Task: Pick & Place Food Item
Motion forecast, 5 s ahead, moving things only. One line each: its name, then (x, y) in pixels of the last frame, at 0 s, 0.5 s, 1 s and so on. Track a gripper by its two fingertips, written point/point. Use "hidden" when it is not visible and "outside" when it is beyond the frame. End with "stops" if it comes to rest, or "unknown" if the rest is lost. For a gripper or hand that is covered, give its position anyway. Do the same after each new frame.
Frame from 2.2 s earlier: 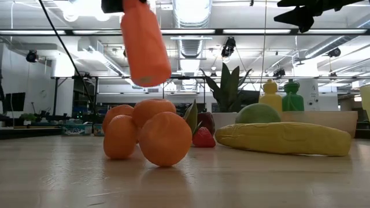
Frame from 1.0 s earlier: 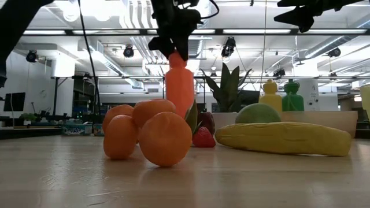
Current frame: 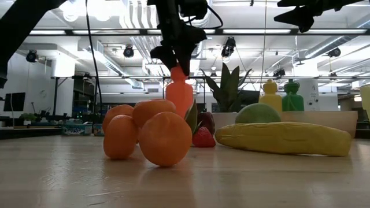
robot's left gripper: (177, 76)/(186, 74) (176, 77)/(189, 72) (175, 69)/(190, 60) (172, 21)/(183, 6) (154, 10)/outside (136, 2)/outside (136, 2)/outside (135, 9)/outside (133, 13)/outside stops
robot's right gripper: (277, 6)/(273, 19) (277, 6)/(273, 19) (277, 6)/(273, 19) (277, 6)/(273, 19) (277, 6)/(273, 19) (277, 6)/(273, 19) (277, 6)/(273, 19) (277, 6)/(273, 19) (277, 6)/(273, 19) (275, 5)/(272, 19) (243, 9)/(240, 22)

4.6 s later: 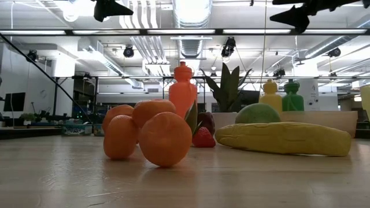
robot's left gripper: (133, 13)/outside (133, 13)/outside (133, 13)/outside (133, 14)/outside (133, 14)/outside (133, 14)/outside (131, 18)/(135, 1) (131, 19)/(135, 2) stops
robot's right gripper: (271, 4)/(268, 19) (235, 8)/(232, 20) (199, 20)/(196, 30) (190, 47)/(188, 56) (189, 48)/(188, 57) (183, 49)/(183, 60) (178, 64)/(179, 73) (178, 72)/(179, 79) (179, 73)/(180, 80) (179, 73)/(179, 77) (178, 72)/(179, 77)

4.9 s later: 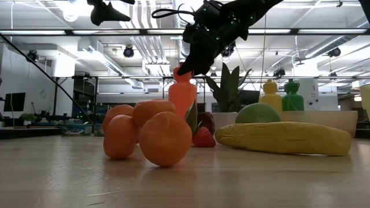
orange plastic bottle: (183, 103) (207, 85) (232, 67) (256, 55) (272, 59) (275, 75) (283, 86) (295, 94) (307, 101) (309, 104) (308, 105)
robot's right gripper: (179, 72)/(179, 77) (180, 56)/(181, 62) (213, 37)/(218, 43) (253, 26)/(259, 31) (266, 33)/(274, 37) (266, 51)/(275, 53) (273, 62)/(284, 63) (291, 68)/(304, 67) (298, 77)/(312, 76) (298, 83)/(312, 82) (297, 85)/(316, 83)

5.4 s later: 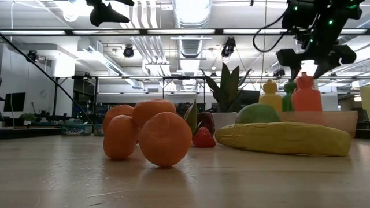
robot's right gripper: (293, 78)/(313, 78) (284, 51)/(301, 53) (266, 18)/(275, 25) outside/(264, 15) (265, 1)/(263, 16) (261, 7)/(260, 21) (254, 19)/(254, 32) (247, 39)/(248, 48) (253, 43)/(252, 52) (257, 35)/(255, 45) (257, 35)/(255, 45)

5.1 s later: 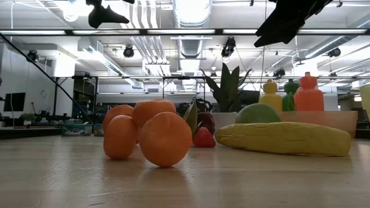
robot's left gripper: (129, 22)/(134, 3) (96, 50)/(108, 29) (69, 28)/outside outside outside outside outside outside outside outside outside

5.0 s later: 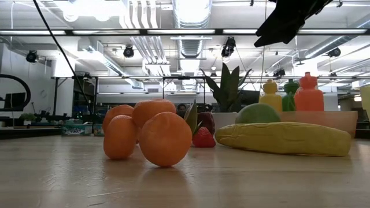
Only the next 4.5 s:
pink water bottle: hidden hidden hidden hidden (145, 43) (167, 61) (179, 76) (181, 94) (180, 98) (180, 101)
robot's left gripper: outside outside outside outside (121, 33)/(128, 15) (147, 44)/(151, 35) (166, 56)/(171, 50) (169, 75)/(174, 70) (168, 79)/(173, 75) (169, 79)/(174, 75)

